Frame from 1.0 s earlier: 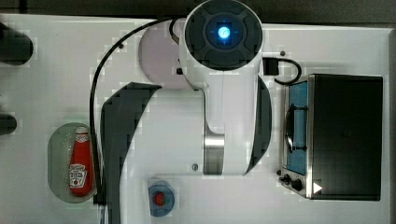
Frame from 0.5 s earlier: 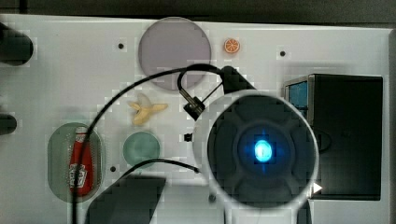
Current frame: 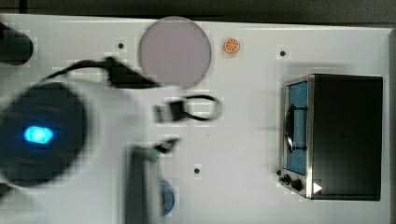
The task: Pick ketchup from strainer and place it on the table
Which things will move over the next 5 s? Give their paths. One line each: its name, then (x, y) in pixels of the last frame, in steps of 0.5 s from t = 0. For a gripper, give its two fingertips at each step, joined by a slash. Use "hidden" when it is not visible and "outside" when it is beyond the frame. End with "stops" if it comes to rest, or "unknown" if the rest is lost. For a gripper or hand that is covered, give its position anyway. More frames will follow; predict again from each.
red ketchup bottle: hidden (81, 163) (81, 163) (81, 163) (82, 163) (83, 163) (78, 168) (52, 165) hidden hidden hidden
gripper: (157, 133)/(118, 111) (70, 151)/(32, 147) (54, 159)/(19, 160) (83, 161)/(54, 160) (90, 162)/(64, 160) (89, 158)/(67, 156) (86, 164)/(68, 162) (53, 165)/(31, 159) (45, 165)/(20, 161) (103, 120)/(78, 110) (188, 103)/(168, 88)

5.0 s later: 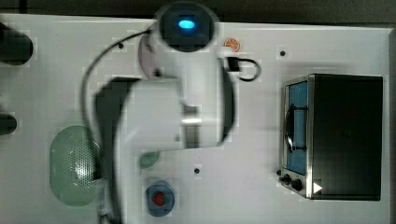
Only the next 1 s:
gripper: (193, 104)/(173, 88) (232, 117)/(215, 102) (221, 133)/(206, 121)

